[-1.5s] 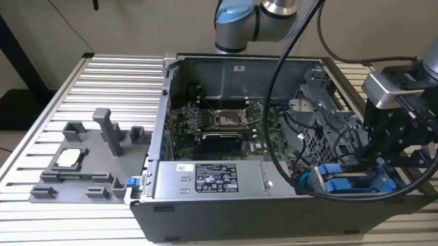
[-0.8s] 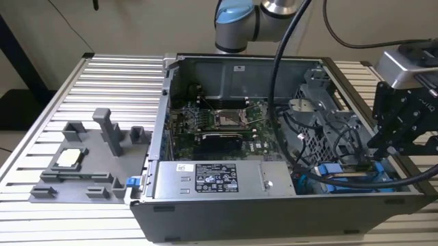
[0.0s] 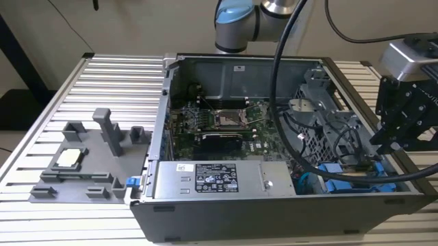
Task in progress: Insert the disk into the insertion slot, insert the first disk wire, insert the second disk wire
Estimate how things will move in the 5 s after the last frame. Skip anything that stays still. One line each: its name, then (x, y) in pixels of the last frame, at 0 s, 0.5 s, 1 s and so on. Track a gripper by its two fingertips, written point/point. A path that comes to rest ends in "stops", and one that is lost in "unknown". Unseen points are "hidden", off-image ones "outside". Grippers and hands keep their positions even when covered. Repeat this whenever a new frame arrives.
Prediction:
gripper: (377, 142)/(383, 150) (376, 141)/(383, 149) (372, 135)/(378, 143) (366, 127)/(372, 134) (363, 123)/(368, 130) (357, 123)/(362, 130) (349, 123)/(354, 130) (340, 122)/(345, 130) (332, 122)/(336, 129) (325, 122)/(329, 129) (322, 122)/(327, 129)

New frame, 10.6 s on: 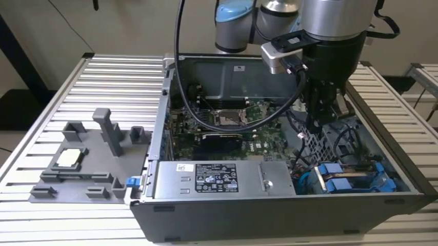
black disk cable: (299, 122) (300, 122) (300, 122) (302, 123) (304, 124) (306, 125) (308, 126) (310, 127) (314, 129) (318, 130) (321, 129)
gripper: (313, 127)/(315, 130) (313, 127)/(315, 130) (314, 128)/(316, 131) (318, 132)/(320, 134) (324, 136)/(326, 139) (329, 141)/(331, 144) (333, 145)/(335, 147) (336, 146)/(338, 149) (339, 148)/(341, 151) (343, 150)/(345, 153) (346, 152)/(348, 155)

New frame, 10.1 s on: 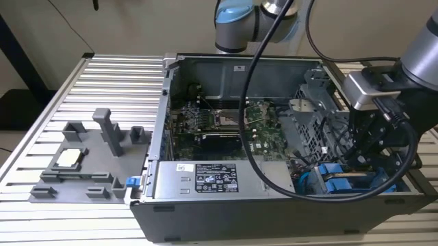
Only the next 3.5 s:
gripper: (351, 158)/(353, 161) (351, 159)/(353, 162) (351, 159)/(353, 163) (351, 161)/(353, 164) (351, 161)/(353, 164) (351, 161)/(353, 165) (352, 157)/(356, 164) (357, 150)/(362, 158)

